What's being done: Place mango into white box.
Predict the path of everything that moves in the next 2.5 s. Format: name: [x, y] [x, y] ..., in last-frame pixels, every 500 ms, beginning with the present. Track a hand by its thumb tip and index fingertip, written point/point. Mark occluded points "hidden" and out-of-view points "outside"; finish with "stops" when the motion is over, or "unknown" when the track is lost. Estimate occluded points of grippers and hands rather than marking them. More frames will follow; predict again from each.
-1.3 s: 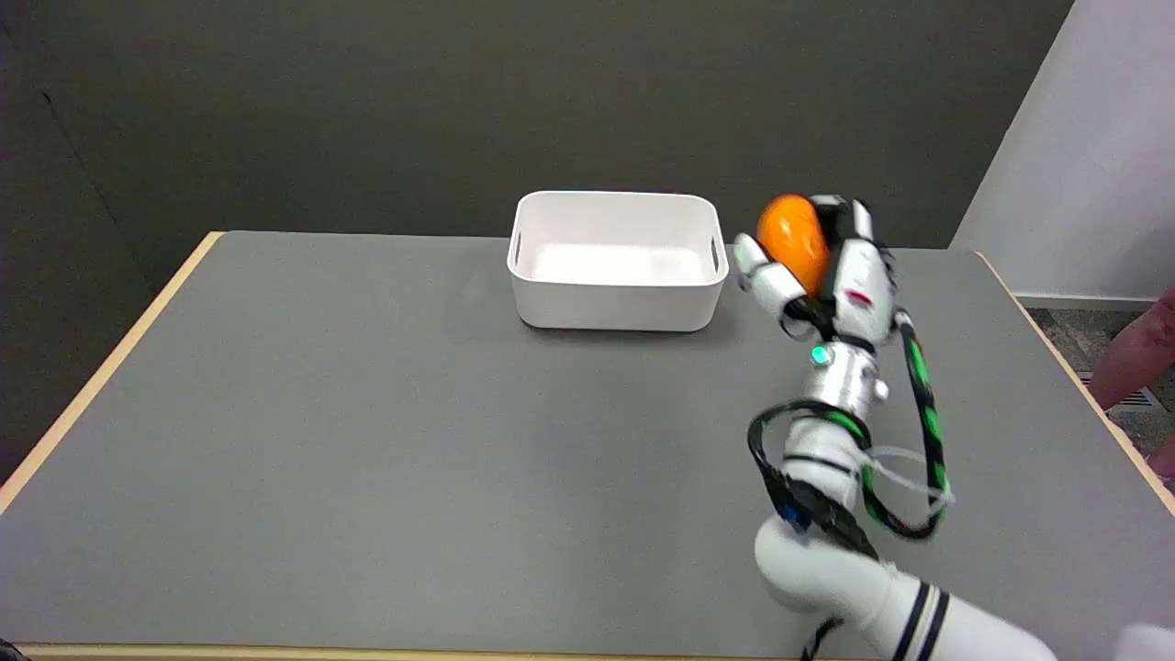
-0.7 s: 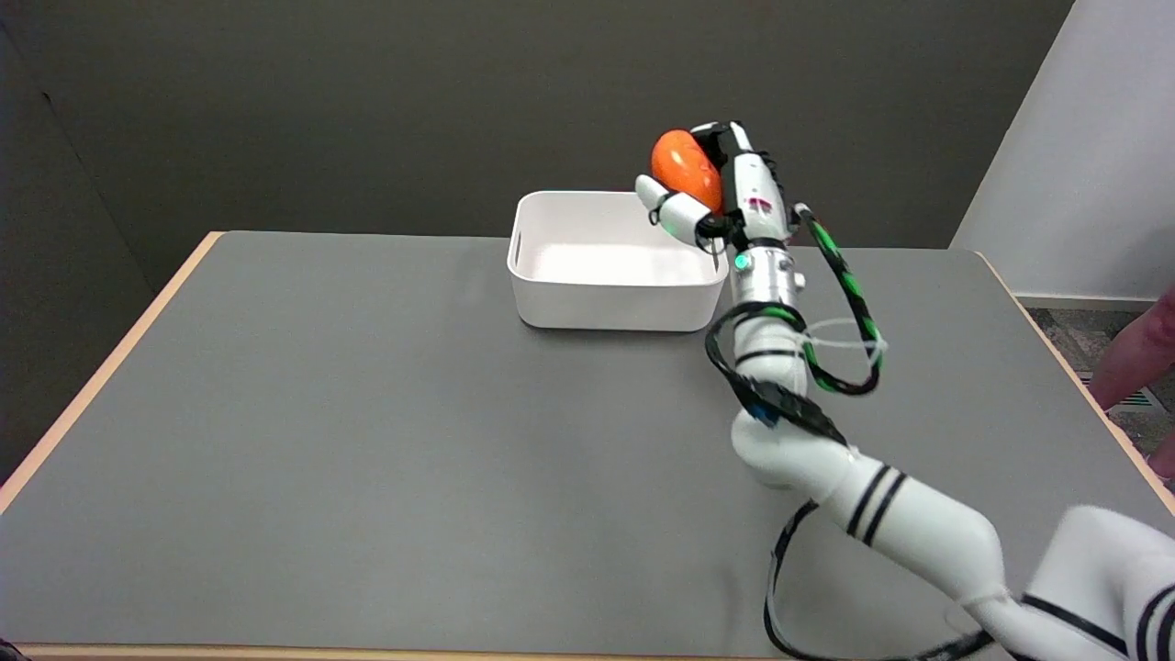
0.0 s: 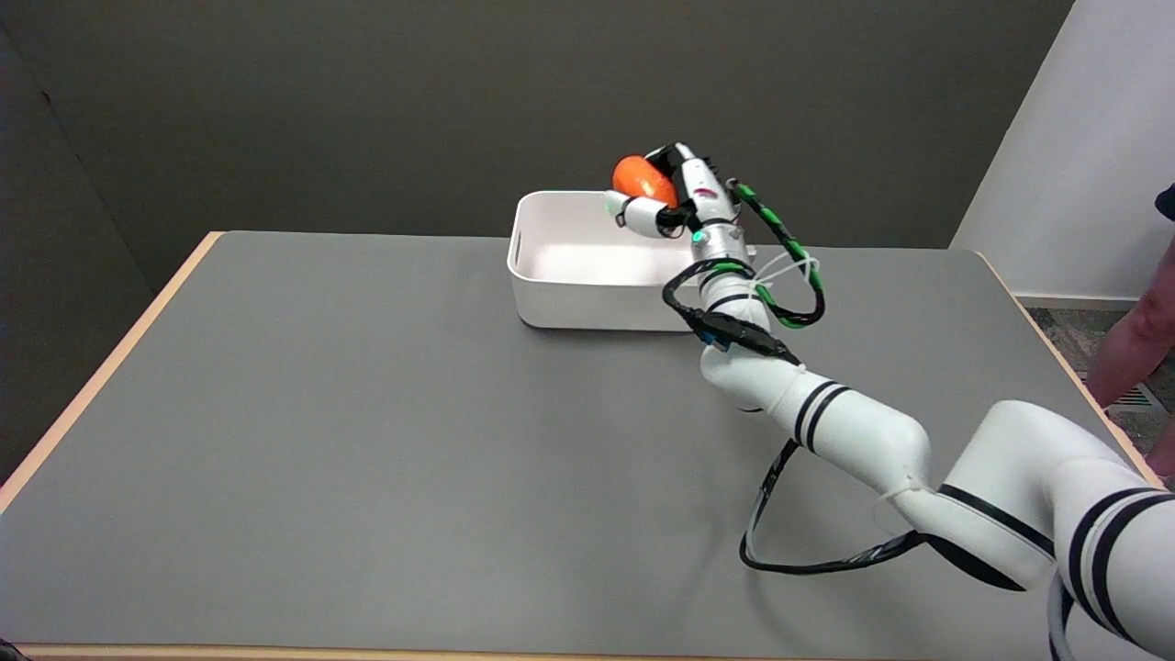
orange mango: [644, 185] [612, 223] [603, 271] [611, 295] stops
white robot hand: [611, 198]/[650, 156] [581, 236]/[612, 190] [561, 246]/[602, 195] [586, 203]/[639, 145] [656, 104]/[715, 49] [760, 62]/[832, 5]

